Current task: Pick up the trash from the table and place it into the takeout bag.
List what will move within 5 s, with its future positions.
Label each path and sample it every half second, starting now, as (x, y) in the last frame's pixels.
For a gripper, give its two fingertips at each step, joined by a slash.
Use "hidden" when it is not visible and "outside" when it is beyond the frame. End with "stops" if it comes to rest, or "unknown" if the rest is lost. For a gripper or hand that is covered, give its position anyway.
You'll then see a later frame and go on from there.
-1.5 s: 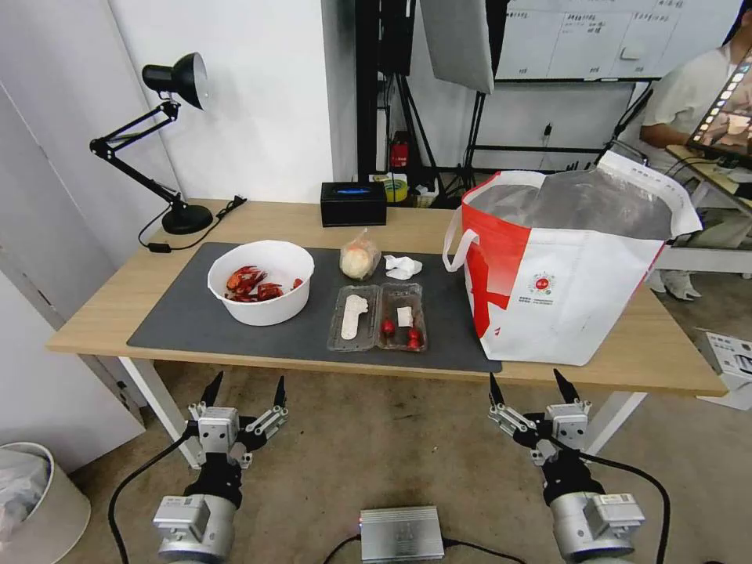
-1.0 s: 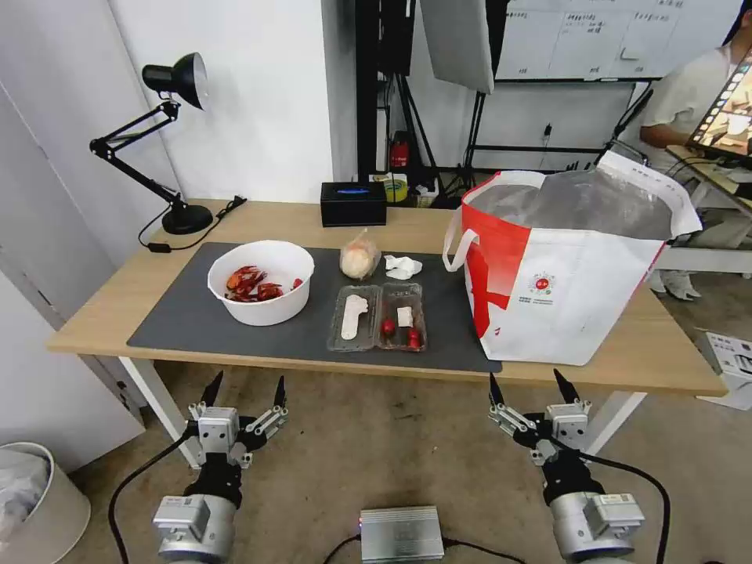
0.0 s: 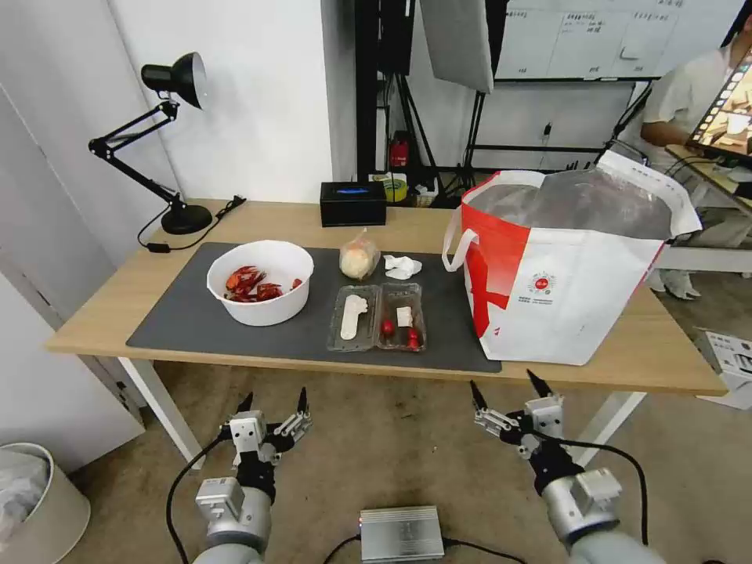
robot's left gripper: (250, 395)/(305, 388) (234, 367)/(292, 358) (223, 355)/(284, 344) (277, 373)/(315, 349) (321, 379)/(339, 343) (315, 375)/(330, 336) (324, 372)/(336, 332) (342, 370)/(356, 331) (360, 367)/(375, 329) (363, 364)/(378, 326) (361, 356)/(375, 318)
robot's right gripper: (526, 374)/(471, 386) (510, 367)/(458, 384) (514, 351)/(459, 369) (514, 350)/(459, 367) (507, 352)/(454, 370) (492, 361)/(439, 378) (491, 362)/(439, 380) (499, 359)/(446, 376) (504, 358)/(450, 374) stops

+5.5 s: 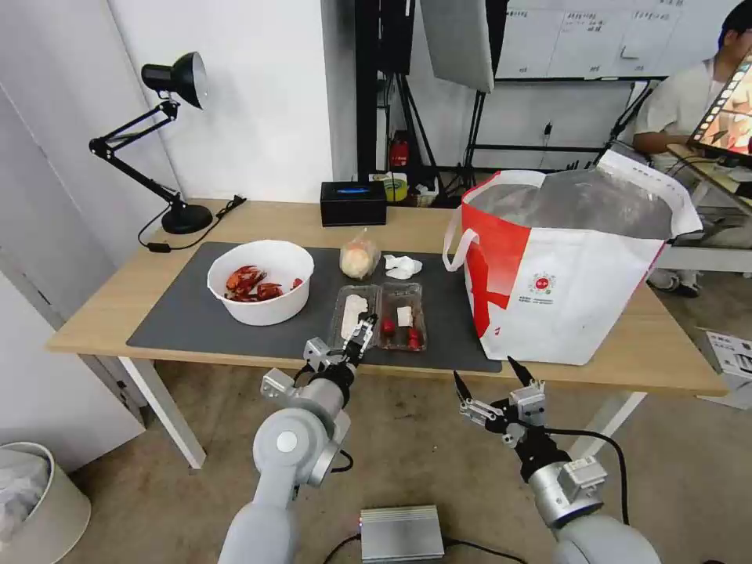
clear plastic clamshell box with tomatoes: (377, 317) (377, 316) (378, 314) (379, 312) (383, 310) (388, 309) (397, 309) (402, 314) stops
robot's left gripper: (361, 353)/(376, 315) (357, 350)/(370, 312) (353, 346)/(364, 306) (351, 337)/(361, 298) (350, 329)/(360, 290) (356, 325)/(366, 286) (369, 324)/(381, 286) (389, 324)/(405, 287) (405, 315)/(429, 296) (407, 306)/(416, 307) (413, 312)/(413, 312)
robot's right gripper: (510, 361)/(456, 375) (506, 364)/(452, 378) (506, 364)/(452, 379) (500, 366)/(447, 381) (500, 367)/(446, 382) (500, 368)/(446, 383) (503, 369)/(449, 383) (511, 368)/(455, 382) (517, 365)/(461, 379) (526, 357)/(469, 367) (530, 345)/(478, 347)

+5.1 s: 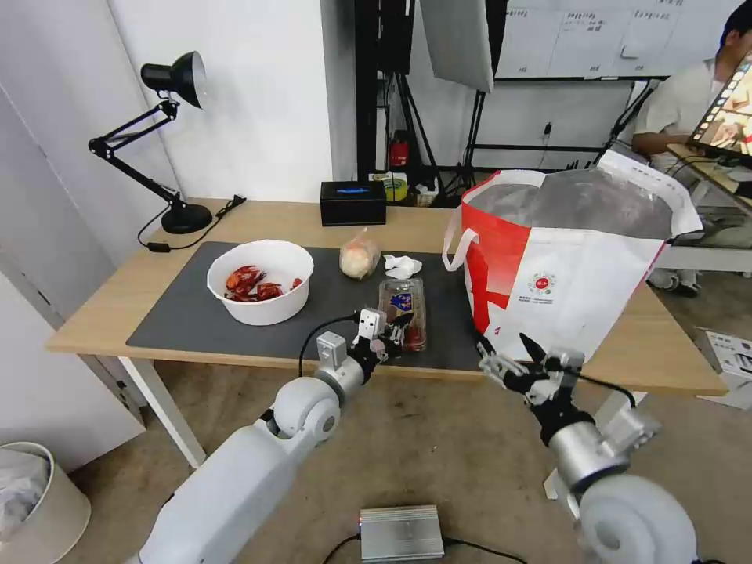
robot's left gripper: (412, 313)/(413, 313) (429, 316)/(429, 316) (415, 311)/(415, 311) (406, 311)/(406, 311) (404, 311)/(404, 311) (402, 309)/(403, 309) (399, 311)/(399, 311) stops
robot's right gripper: (524, 340)/(476, 337) (498, 327)/(464, 308) (489, 322)/(459, 301) (470, 309)/(443, 282) (448, 313)/(418, 286) (436, 312)/(406, 285) (427, 308)/(397, 281) (420, 308)/(390, 281) stops

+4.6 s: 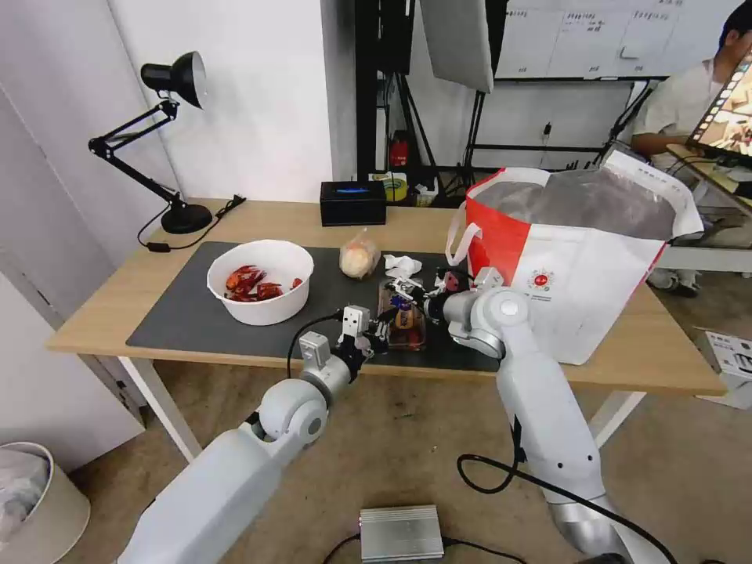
clear plastic clamshell box with tomatoes: (402, 315) (399, 314) (397, 314) (394, 315) (394, 316) (394, 316) (393, 310) (394, 280) (422, 207) (466, 151) (515, 128)
robot's left gripper: (397, 309)/(397, 310) (396, 311)/(396, 311) (396, 311)/(396, 311) (394, 310)/(394, 310) (384, 306)/(384, 306) (355, 304)/(355, 304) (328, 316)/(342, 319) (293, 339)/(330, 345) (266, 345)/(313, 351) (265, 352)/(312, 357) (256, 355)/(304, 357)
robot's right gripper: (415, 314)/(387, 287) (416, 312)/(388, 284) (411, 308)/(393, 291) (406, 304)/(404, 302) (405, 303)/(405, 303) (403, 302)/(403, 302) (403, 295)/(403, 295) (403, 264)/(403, 264) (429, 196)/(429, 196) (491, 126)/(490, 126) (535, 101)/(535, 101)

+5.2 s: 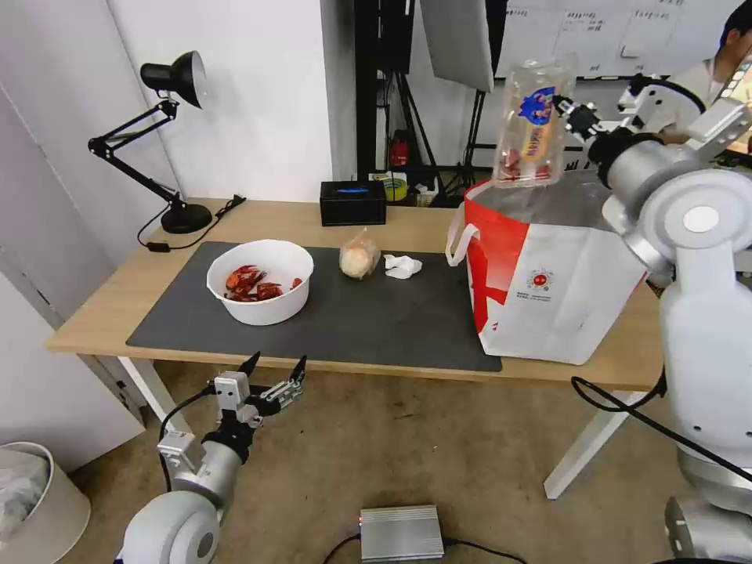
clear plastic clamshell box with tomatoes: (533, 123) (559, 154) (550, 172) hidden hidden hidden hidden hidden hidden hidden hidden
robot's left gripper: (257, 355)/(305, 358) (257, 355)/(306, 358) (257, 354)/(306, 357) (257, 354)/(305, 357) (255, 352)/(304, 355) (249, 350)/(298, 355) (234, 345)/(284, 350) (236, 354)/(285, 362) (241, 360)/(289, 369) (239, 358)/(288, 365) (234, 355)/(284, 361)
robot's right gripper: (559, 99)/(559, 99) (582, 130)/(582, 130) (572, 158)/(572, 158) (568, 161)/(558, 155) (578, 159)/(546, 139) (512, 169)/(470, 162) (487, 273)/(441, 289) (489, 326)/(444, 343) (484, 342)/(438, 359) (495, 338)/(447, 353) (496, 343)/(448, 357)

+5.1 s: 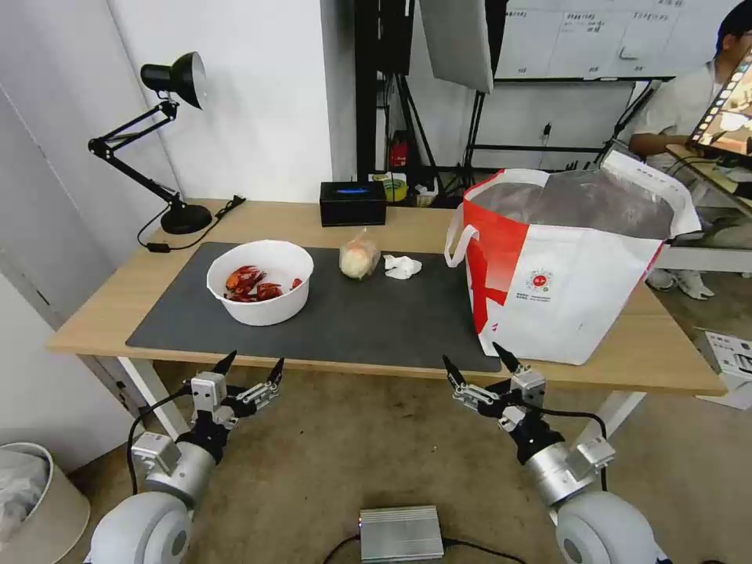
robot's right gripper: (494, 345)/(446, 359) (482, 359)/(435, 371) (464, 354)/(417, 367) (459, 319)/(410, 328) (455, 295)/(407, 299) (448, 282)/(401, 286) (443, 264)/(396, 267) (425, 257)/(380, 258) (426, 259)/(384, 260) (429, 255)/(387, 256) (426, 250)/(385, 251)

